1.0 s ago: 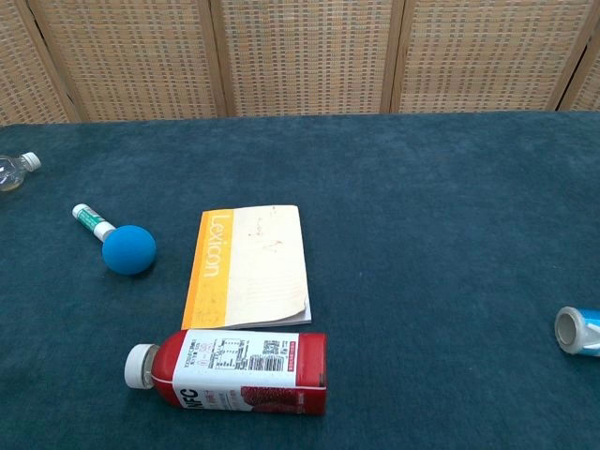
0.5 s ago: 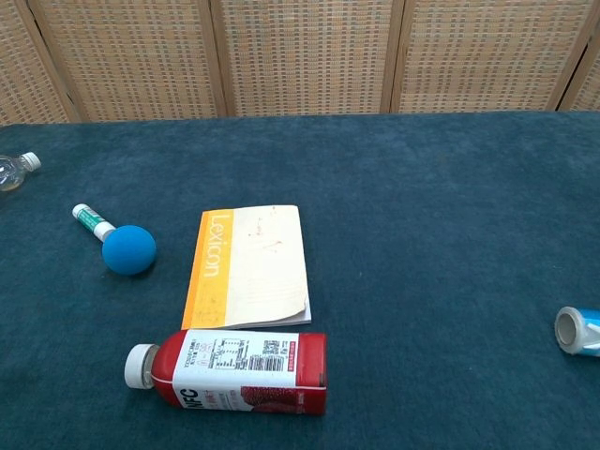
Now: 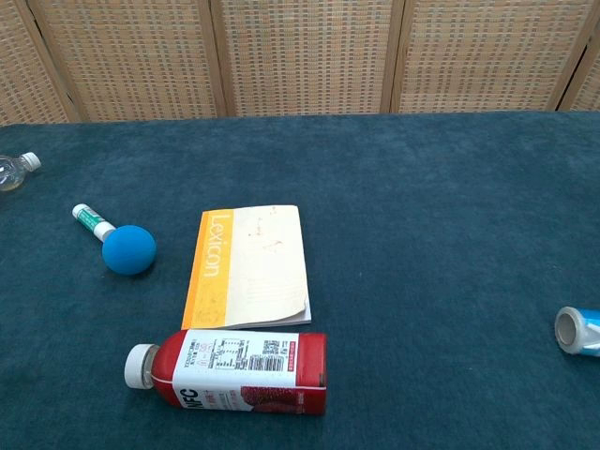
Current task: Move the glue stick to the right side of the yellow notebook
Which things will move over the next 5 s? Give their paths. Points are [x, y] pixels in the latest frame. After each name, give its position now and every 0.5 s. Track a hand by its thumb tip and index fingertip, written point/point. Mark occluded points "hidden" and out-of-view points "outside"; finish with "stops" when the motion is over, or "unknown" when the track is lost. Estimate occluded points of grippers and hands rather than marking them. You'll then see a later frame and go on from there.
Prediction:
green and white glue stick: [96, 224] [96, 224] [96, 224] [96, 224] [96, 224] [96, 224] [91, 225] [83, 225] [102, 200] [189, 162] [261, 194]
five-fingered robot hand: outside [0, 192]/[54, 131] [37, 209]/[83, 168] [55, 228]/[91, 198] [74, 232]/[103, 208] [80, 237]/[106, 216] [80, 239]/[102, 219] [83, 236]/[99, 221] [101, 211]/[119, 196] [186, 175]/[206, 160] [256, 207]/[277, 193]

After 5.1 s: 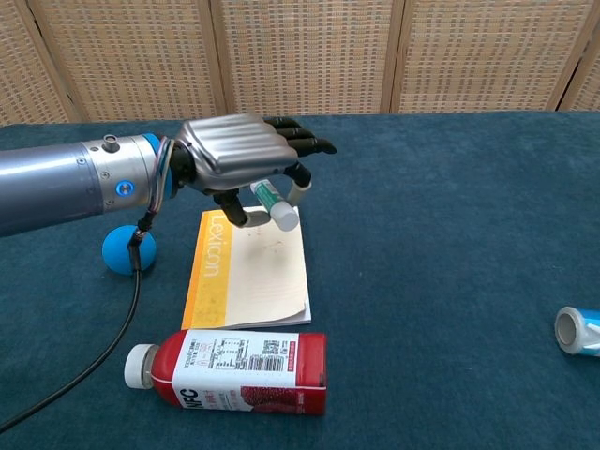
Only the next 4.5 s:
green and white glue stick: [275, 203] [297, 244] [319, 248] [329, 250] [332, 252] [337, 255] [343, 257] stops
five-fingered robot hand: [269, 217]/[291, 203] [290, 254]/[312, 244] [311, 258]/[333, 250] [320, 259]/[342, 252] [322, 260]/[345, 254] [322, 263]/[357, 254] [320, 256]/[370, 239] [296, 213]/[355, 167] [267, 171]/[328, 91] outside

